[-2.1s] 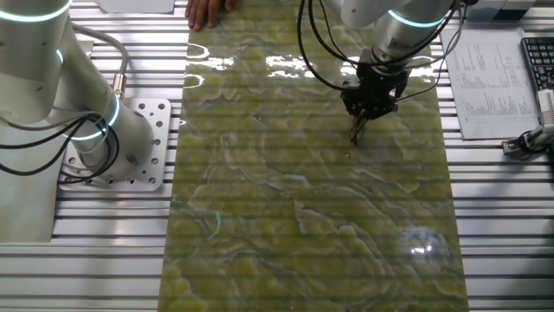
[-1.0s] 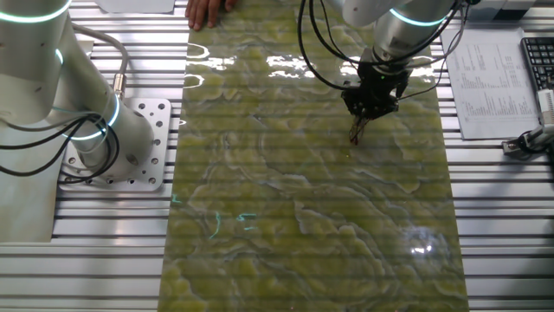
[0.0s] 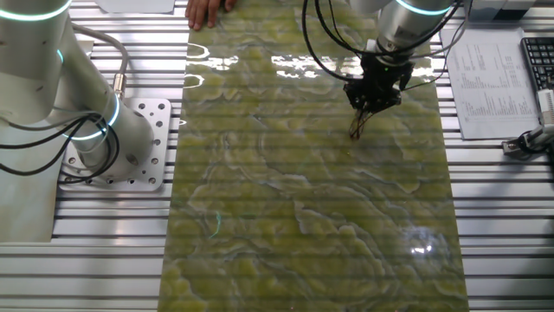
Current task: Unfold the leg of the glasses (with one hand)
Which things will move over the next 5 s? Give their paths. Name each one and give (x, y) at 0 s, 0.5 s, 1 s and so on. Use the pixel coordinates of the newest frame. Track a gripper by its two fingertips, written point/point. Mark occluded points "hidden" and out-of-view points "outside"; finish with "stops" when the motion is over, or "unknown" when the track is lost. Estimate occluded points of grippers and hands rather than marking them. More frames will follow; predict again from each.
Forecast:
gripper: (359, 118)/(360, 118) (361, 115)/(361, 115) (363, 112)/(363, 112) (363, 111)/(363, 111) (363, 109)/(364, 110) (364, 108)/(364, 108) (360, 108)/(360, 108) (357, 108)/(358, 108) (358, 104)/(358, 104) stops

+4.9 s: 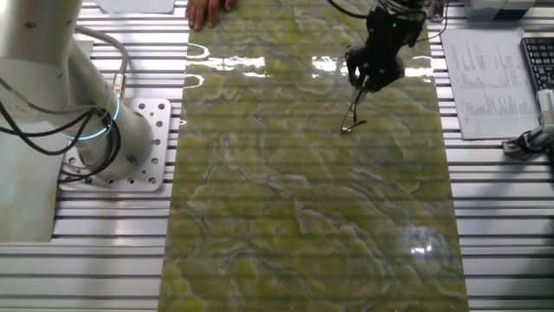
gripper: (355, 102)/(356, 102) (354, 96)/(354, 96) (351, 96)/(355, 97) (349, 98)/(357, 101) (349, 100)/(357, 104) (349, 98)/(357, 102) (352, 95)/(359, 101) (366, 93)/(372, 98) (365, 99)/(371, 105) (362, 102)/(368, 109) (361, 102)/(366, 108)

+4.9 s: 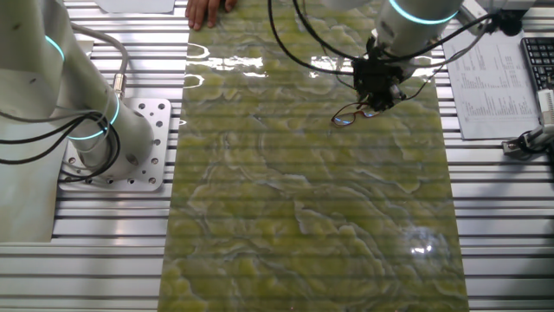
brown-framed glasses: (357, 112) (357, 112) (357, 111) (357, 109) (357, 108) (355, 103) (353, 99) (352, 97) (345, 91) stops
gripper: (361, 102)/(367, 109) (360, 100)/(365, 106) (362, 103)/(362, 104) (363, 99)/(364, 99) (364, 93)/(365, 93) (360, 81)/(360, 81) (358, 72)/(358, 72) (357, 69)/(358, 70) (354, 62)/(354, 63) (351, 60)/(352, 60) (347, 58)/(354, 63)

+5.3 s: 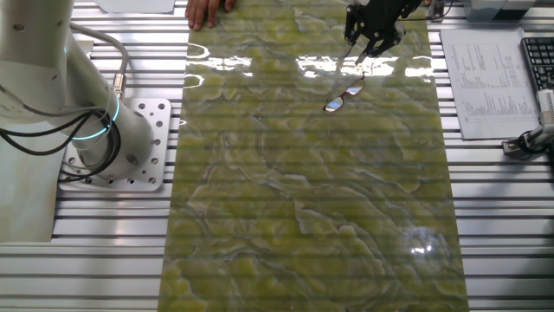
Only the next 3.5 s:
gripper: (347, 58)/(354, 63) (350, 60)/(357, 65) (357, 73)/(358, 74) (362, 81)/(362, 81) (367, 94)/(367, 94) (368, 106)/(368, 106) (368, 107)/(368, 107) (369, 111)/(369, 111)

